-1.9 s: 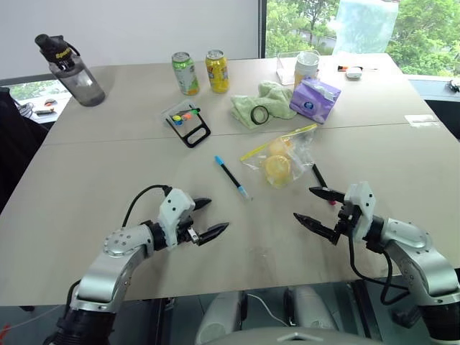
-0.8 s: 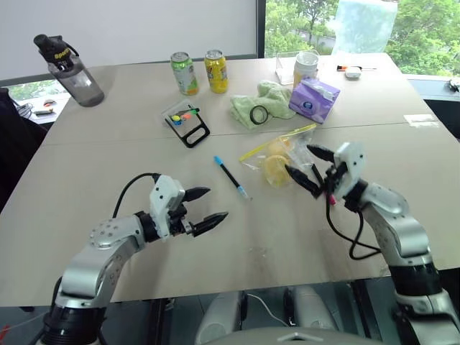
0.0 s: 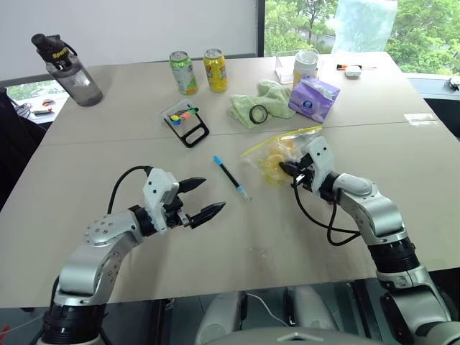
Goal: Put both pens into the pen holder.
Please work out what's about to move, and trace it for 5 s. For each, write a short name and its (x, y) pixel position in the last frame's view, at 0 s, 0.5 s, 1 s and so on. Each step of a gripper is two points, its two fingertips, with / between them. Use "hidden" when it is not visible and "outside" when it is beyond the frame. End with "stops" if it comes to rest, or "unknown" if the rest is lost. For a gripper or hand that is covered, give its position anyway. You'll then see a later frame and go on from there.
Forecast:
clear zip bag with yellow fruit: (283, 155) (389, 85) (393, 139) (395, 143) stops
black pen with pink cap: (323, 180) (323, 180) (323, 180) (322, 180) (301, 170) (268, 164) (243, 155) (209, 106) (193, 106) (191, 114) hidden
left gripper: (206, 179)/(226, 203) (210, 175)/(229, 199) (211, 172)/(230, 197) (213, 175)/(232, 200) (225, 163)/(244, 181) (240, 150)/(252, 155) (233, 139)/(240, 139) (209, 91)/(216, 95) (207, 101)/(211, 108) (205, 106)/(208, 113) (183, 81)/(203, 109)
right gripper: (283, 162)/(279, 164) (367, 92)/(364, 94) (364, 114)/(360, 115) (336, 167)/(331, 169) (307, 178)/(303, 181) (279, 171)/(276, 177) (280, 176)/(269, 194) (311, 150)/(293, 170) (315, 136)/(295, 157) (317, 129)/(296, 152) (317, 129)/(295, 154)

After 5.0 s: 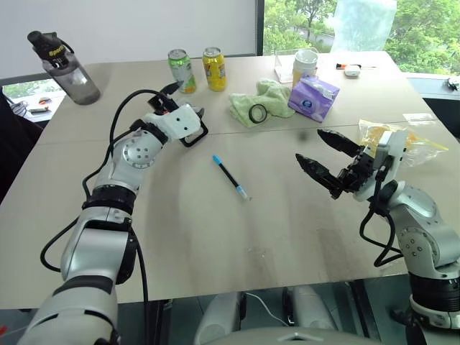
black pen with blue cap: (232, 178) (232, 178) (229, 178) (227, 178) (231, 175) (226, 167) (225, 165) (220, 144) (215, 117) (206, 126) (198, 119)
left gripper: (183, 81)/(203, 109) (188, 82)/(217, 109) (163, 148)/(185, 172) (150, 189)/(169, 210) (158, 176)/(180, 193) (221, 150)/(228, 153) (234, 143)/(237, 143) (227, 118)/(231, 119) (231, 87)/(235, 94) (219, 101)/(222, 107) (210, 94)/(214, 99)
right gripper: (317, 129)/(295, 154) (312, 137)/(290, 163) (262, 166)/(242, 183) (234, 185)/(219, 197) (235, 178)/(230, 183) (240, 173)/(237, 178) (241, 172)/(239, 178) (270, 162)/(258, 177) (283, 149)/(270, 164) (287, 132)/(271, 146) (286, 128)/(271, 143)

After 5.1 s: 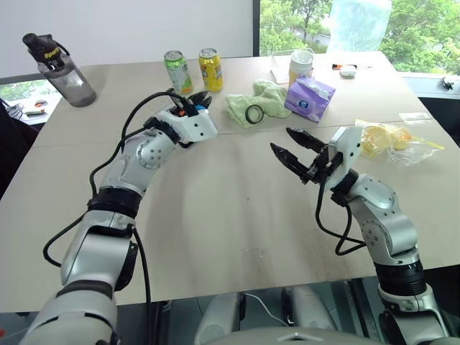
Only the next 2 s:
black pen with blue cap: (197, 116) hidden hidden hidden (174, 122)
left gripper: (208, 91)/(212, 96) (208, 96)/(211, 102) (210, 104)/(221, 117) (211, 111)/(230, 132) (211, 137)/(235, 159)
right gripper: (286, 128)/(270, 143) (287, 127)/(272, 142) (291, 139)/(276, 154) (294, 151)/(279, 165) (304, 168)/(291, 183)

